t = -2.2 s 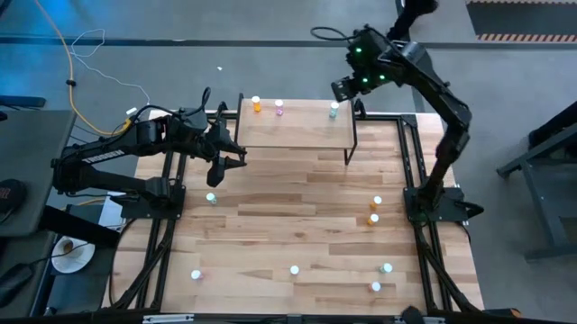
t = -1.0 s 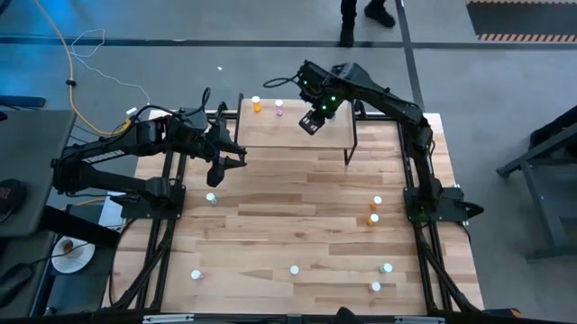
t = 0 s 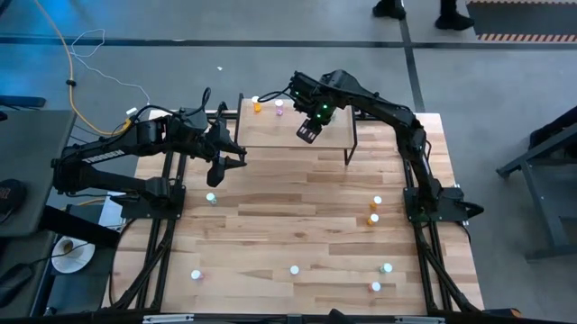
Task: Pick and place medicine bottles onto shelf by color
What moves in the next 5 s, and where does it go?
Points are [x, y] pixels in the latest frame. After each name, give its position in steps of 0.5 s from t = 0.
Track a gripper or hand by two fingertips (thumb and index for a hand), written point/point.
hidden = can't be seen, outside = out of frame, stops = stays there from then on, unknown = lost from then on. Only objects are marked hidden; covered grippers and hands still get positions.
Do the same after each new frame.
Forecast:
robot's right gripper: [311, 132]/[315, 127] [311, 132]/[315, 126] [311, 132]/[315, 126] [311, 130]/[316, 124] [310, 128]/[316, 121] [310, 128]/[316, 120] [311, 127]/[317, 119] [308, 121]/[314, 114] [312, 118]/[318, 109] [318, 134]/[323, 124] [322, 138]/[327, 130]

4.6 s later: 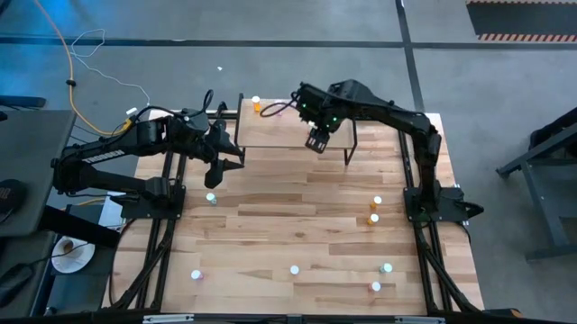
robot's right gripper: [317, 137]/[322, 128] [321, 137]/[327, 129] [312, 144]/[317, 136] [306, 142]/[312, 135] [304, 141]/[310, 135] [305, 136]/[311, 130] [302, 135]/[308, 129] [303, 139]/[309, 133] [306, 138]/[313, 132] [306, 133]/[313, 127] [304, 129]/[311, 123]

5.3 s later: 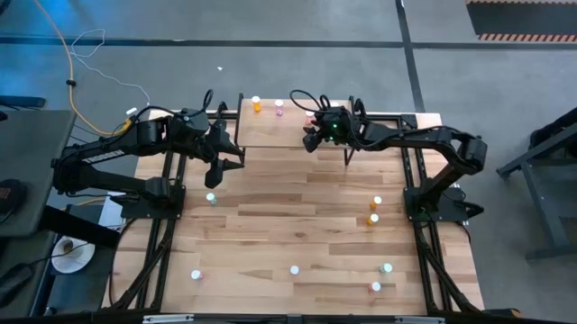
robot's left gripper: [244, 156]/[244, 166] [244, 156]/[244, 166] [244, 156]/[244, 166] [244, 156]/[244, 166] [244, 156]/[244, 166] [244, 156]/[244, 166] [244, 156]/[244, 166] [244, 156]/[244, 166] [244, 156]/[244, 166] [241, 159]/[241, 169] [234, 162]/[235, 174]
robot's right gripper: [304, 128]/[311, 122] [304, 124]/[312, 119] [304, 131]/[311, 126] [301, 127]/[308, 122] [300, 127]/[306, 122] [301, 125]/[307, 120] [302, 123]/[308, 118] [302, 123]/[308, 118] [304, 131]/[310, 125] [313, 139]/[319, 131] [320, 152]/[325, 145]

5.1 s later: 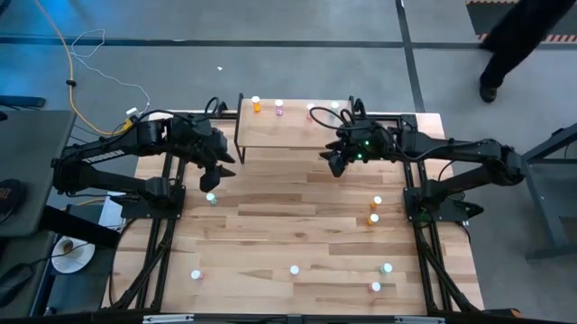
robot's left gripper: [234, 163]/[234, 174] [240, 180]/[241, 191] [246, 190]/[246, 202] [244, 196]/[244, 209] stops
robot's right gripper: [320, 155]/[325, 148] [330, 189]/[335, 181] [346, 218]/[351, 209] [365, 236]/[371, 229] [385, 255]/[392, 246] [391, 266]/[398, 255] [392, 271]/[398, 260] [392, 275]/[397, 264] [387, 274]/[393, 263] [385, 273]/[391, 262] [383, 271]/[390, 261]

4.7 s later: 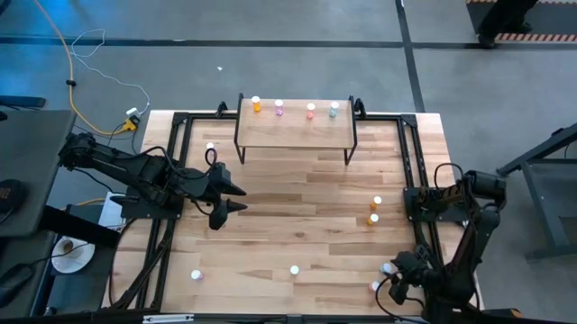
green bottle with white cap: [385, 268] [385, 268] [387, 268] [386, 266] [386, 264] [386, 262] [370, 231] [354, 197] [343, 160] [340, 128] [341, 111]
robot's right gripper: [383, 272]/[390, 261] [383, 270]/[389, 261] [385, 270]/[390, 263] [385, 269]/[390, 263] [386, 269]/[390, 263] [384, 262]/[388, 256] [367, 240]/[372, 234] [352, 196]/[357, 191] [340, 157]/[344, 152] [338, 127]/[342, 122] [339, 108]/[343, 103]

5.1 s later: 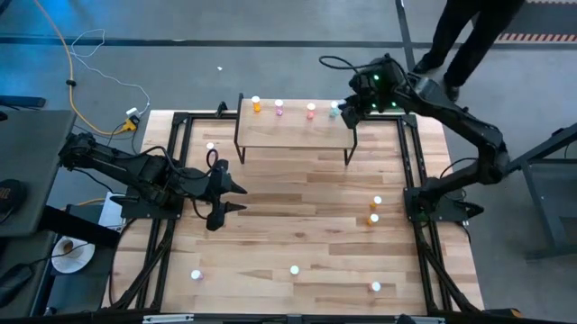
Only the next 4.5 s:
green bottle with white cap: [341, 108] [339, 113] [336, 119] [335, 120] [334, 121] [334, 121] [334, 121] [334, 123] stops
hand on the left: outside outside outside outside [375, 11]/[372, 16] [353, 26]/[350, 32] [316, 37]/[314, 44] [300, 42]/[296, 49] [296, 38]/[291, 45] [304, 22]/[299, 29]
hand on the right: outside outside outside outside [423, 48]/[426, 55] [392, 64]/[396, 72] [363, 56]/[367, 62] [371, 53]/[375, 59] [339, 12]/[343, 18] [326, 1]/[330, 4]
robot's right gripper: [339, 107]/[343, 103] [336, 123]/[340, 118] [334, 127]/[338, 123] [331, 128]/[335, 124] [331, 127]/[335, 123] [331, 127]/[335, 122] [332, 128]/[336, 122] [331, 126]/[336, 120] [329, 122]/[334, 116] [330, 116]/[335, 110]

